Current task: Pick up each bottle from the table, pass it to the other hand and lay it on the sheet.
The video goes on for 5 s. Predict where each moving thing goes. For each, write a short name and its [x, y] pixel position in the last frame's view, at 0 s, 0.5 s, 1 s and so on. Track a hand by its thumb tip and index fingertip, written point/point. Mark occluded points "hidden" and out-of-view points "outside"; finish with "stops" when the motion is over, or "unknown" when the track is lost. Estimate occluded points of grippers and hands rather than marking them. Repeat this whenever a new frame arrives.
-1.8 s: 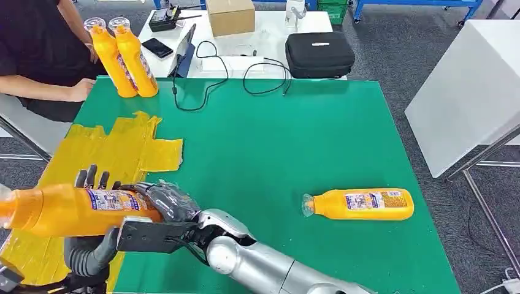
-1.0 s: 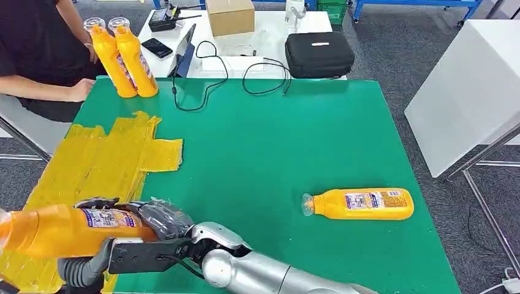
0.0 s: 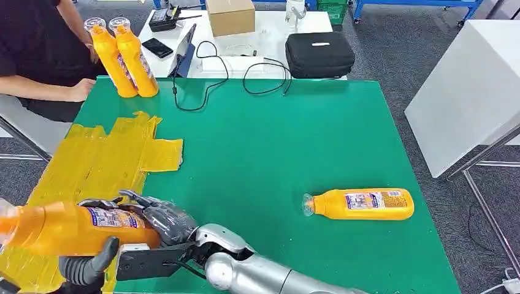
orange detergent bottle: [75, 229] [60, 208] [97, 190] [110, 200] [123, 210] [131, 214] [133, 210] [128, 194] [96, 130] [75, 73] [87, 59]
left robot hand: [114, 240]/[81, 202] [98, 212]/[62, 184] [94, 219]/[78, 177] [114, 224]/[100, 181] [133, 228]/[121, 185] [123, 233]/[110, 198] [70, 239]/[49, 227] [32, 241]/[2, 242] [52, 227]/[13, 199] [69, 215]/[22, 165] [69, 215]/[23, 165]
right robot hand: [128, 249]/[121, 192] [160, 215]/[167, 155] [197, 188]/[197, 138] [205, 186]/[204, 137] [212, 185]/[210, 136] [243, 199]/[244, 148] [309, 237]/[319, 180] [363, 264]/[380, 205] [367, 251]/[382, 200] [368, 239]/[383, 194] [368, 234]/[382, 192]
human hand on the left: [94, 81]/[93, 90] [94, 81]/[93, 90] [94, 81]/[93, 90] [94, 81]/[93, 90] [94, 81]/[93, 90] [93, 93]/[93, 102] [91, 121]/[93, 131] [85, 137]/[93, 149] [64, 102]/[93, 118] [59, 74]/[94, 90] [83, 72]/[88, 80]

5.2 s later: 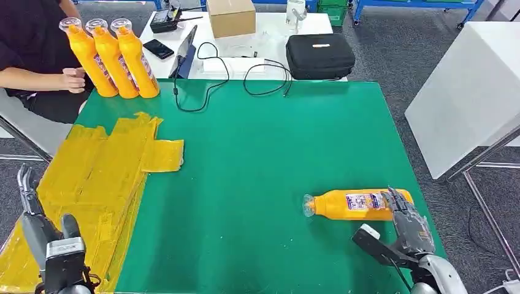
orange detergent bottle: [359, 204] [359, 204] [359, 204] [353, 195] [360, 192] [321, 170] [236, 154] [173, 162] [161, 174] [145, 194] [132, 210]
left robot hand: [68, 216]/[24, 165] [68, 216]/[25, 165] [67, 214]/[25, 163] [62, 212]/[24, 159] [62, 214]/[47, 160] [69, 221]/[72, 172] [119, 225]/[105, 173] [165, 222]/[125, 176] [176, 220]/[124, 182] [160, 220]/[105, 169] [162, 219]/[106, 155]
right robot hand: [370, 232]/[383, 192] [371, 227]/[389, 188] [363, 218]/[380, 180] [358, 207]/[369, 174] [371, 207]/[378, 180] [334, 194]/[343, 159] [259, 185]/[269, 135] [201, 192]/[208, 141] [182, 204]/[186, 156] [168, 222]/[166, 174] [159, 239]/[153, 191]
human hand on the left: [83, 71]/[84, 76] [92, 84]/[91, 91] stops

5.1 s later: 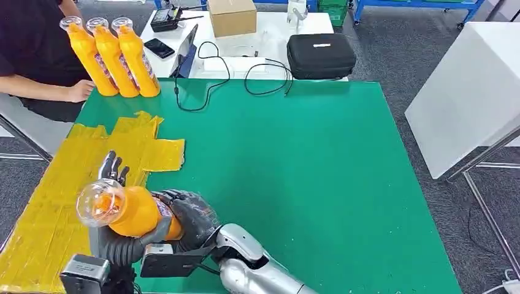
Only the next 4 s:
orange detergent bottle: [132, 212] [143, 216] [141, 217] [138, 219] [131, 217] [102, 204] [80, 194] stops
left robot hand: [167, 219]/[110, 153] [173, 228]/[146, 166] [170, 229]/[145, 173] [167, 230]/[144, 180] [159, 227]/[139, 183] [134, 211]/[118, 169] [115, 197]/[101, 158] stops
right robot hand: [158, 242]/[153, 193] [167, 246]/[161, 197] [162, 251]/[160, 200] [157, 255]/[159, 202] [154, 258]/[157, 201] [156, 255]/[152, 188] [157, 252]/[148, 178] stops

